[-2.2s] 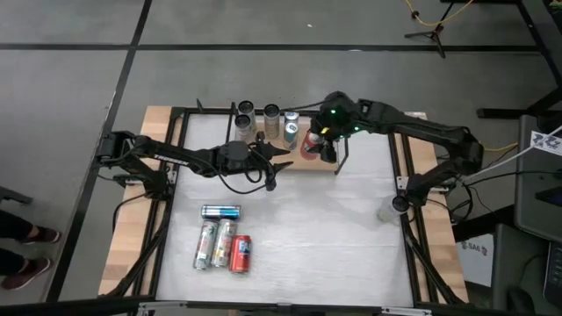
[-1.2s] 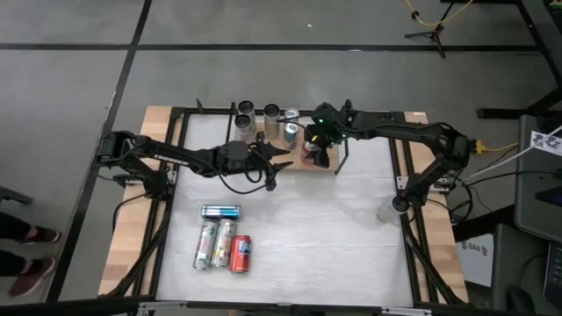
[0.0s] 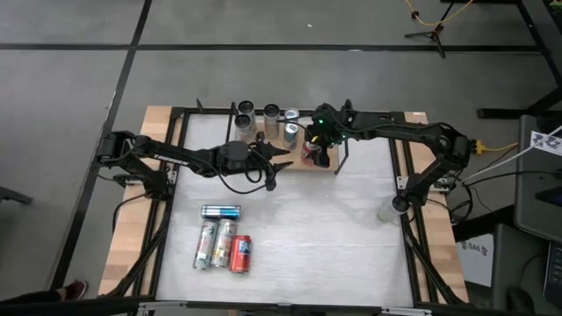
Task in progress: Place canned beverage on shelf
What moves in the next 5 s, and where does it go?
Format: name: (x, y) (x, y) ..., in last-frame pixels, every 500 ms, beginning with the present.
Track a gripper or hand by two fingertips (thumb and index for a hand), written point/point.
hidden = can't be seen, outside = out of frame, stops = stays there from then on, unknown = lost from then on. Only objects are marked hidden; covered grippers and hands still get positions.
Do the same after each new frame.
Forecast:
robot's right gripper: (306, 157)/(307, 139) (307, 158)/(308, 139) (306, 157)/(307, 138) (307, 150)/(308, 130) (306, 151)/(308, 132) (307, 155)/(309, 137) (309, 153)/(311, 139) (310, 149)/(313, 134) stops

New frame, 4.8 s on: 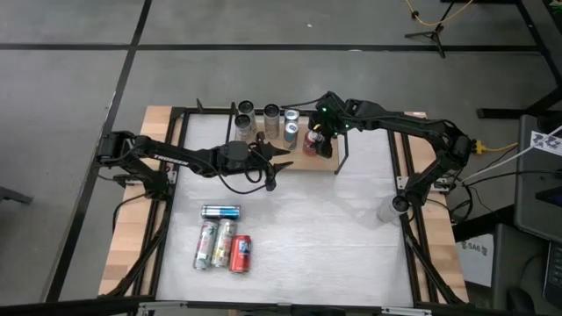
red soda can: (311, 143) (311, 143) (312, 143) (312, 143) (312, 143) (312, 143) (312, 142) (311, 141) (310, 137) (308, 134) (308, 132)
robot's right gripper: (310, 146)/(313, 131) (310, 148)/(313, 129) (307, 141)/(311, 121) (313, 156)/(315, 137) (317, 179)/(315, 158) (320, 178)/(319, 157) (317, 172)/(316, 157) (316, 160)/(315, 149) (311, 148)/(312, 139) stops

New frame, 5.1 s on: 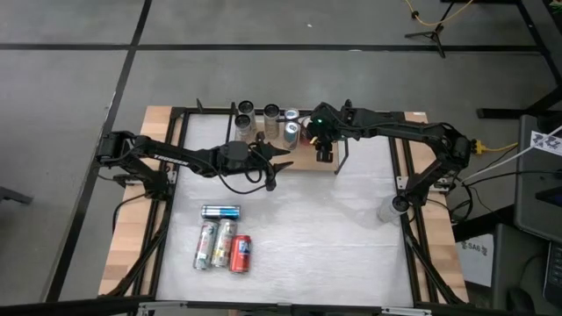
robot's left gripper: (290, 153)/(293, 162) (290, 153)/(293, 162) (290, 153)/(293, 162) (290, 153)/(293, 162) (290, 153)/(293, 162) (277, 161)/(278, 170) (246, 186)/(246, 195) (244, 187)/(243, 196) (245, 177)/(245, 192) (228, 181)/(231, 198) (220, 188)/(222, 206)
robot's right gripper: (313, 143)/(314, 134) (313, 142)/(314, 133) (310, 137)/(312, 128) (312, 134)/(314, 125) (312, 134)/(314, 125) (309, 133)/(311, 123) (302, 150)/(302, 140) (296, 150)/(297, 140) (296, 150)/(297, 140) (291, 164)/(290, 154) (291, 164)/(290, 154)

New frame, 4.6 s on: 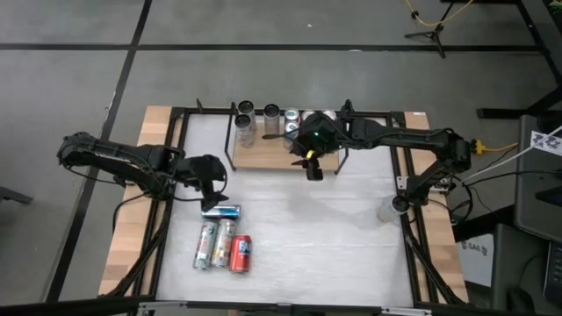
slim blue can: (220, 212) (220, 212) (220, 212) (220, 212) (220, 212) (221, 212) (227, 205) (248, 190) (267, 178) (276, 169) (279, 166)
robot's left gripper: (224, 182)/(227, 199) (220, 188)/(222, 206) (219, 192)/(222, 210) (218, 198)/(219, 217) (220, 202)/(219, 221) (221, 200)/(221, 214) (225, 196)/(227, 207) (244, 185)/(247, 195) (265, 174)/(268, 184) (273, 165)/(276, 175) (277, 163)/(281, 173)

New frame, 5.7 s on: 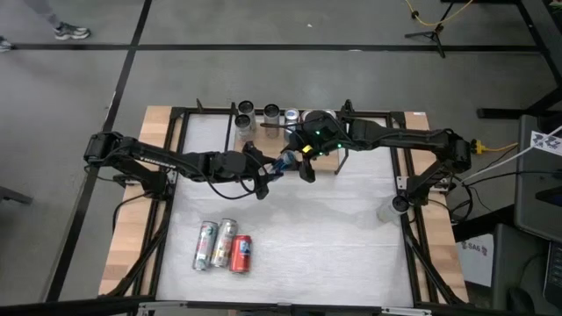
slim blue can: (281, 164) (281, 164) (281, 164) (282, 163) (287, 159) (292, 155) stops
robot's right gripper: (282, 170)/(281, 156) (282, 169)/(281, 156) (282, 169)/(282, 156) (282, 169)/(281, 156) (286, 168)/(286, 155) (295, 153)/(297, 141) (292, 155)/(294, 143) stops

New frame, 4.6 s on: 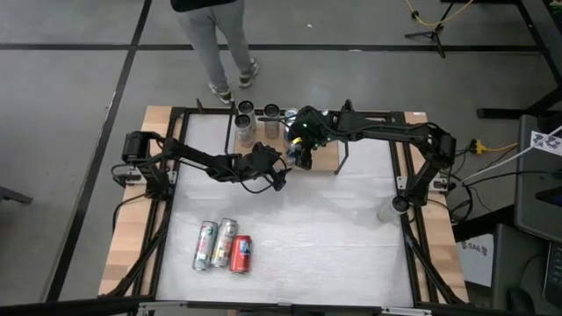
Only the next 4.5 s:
human hand: outside (289, 3)/(285, 8) (333, 18)/(330, 25) (398, 29)/(394, 37) (464, 41)/(459, 49) (511, 35)/(503, 44) (530, 36)/(521, 46) outside outside outside

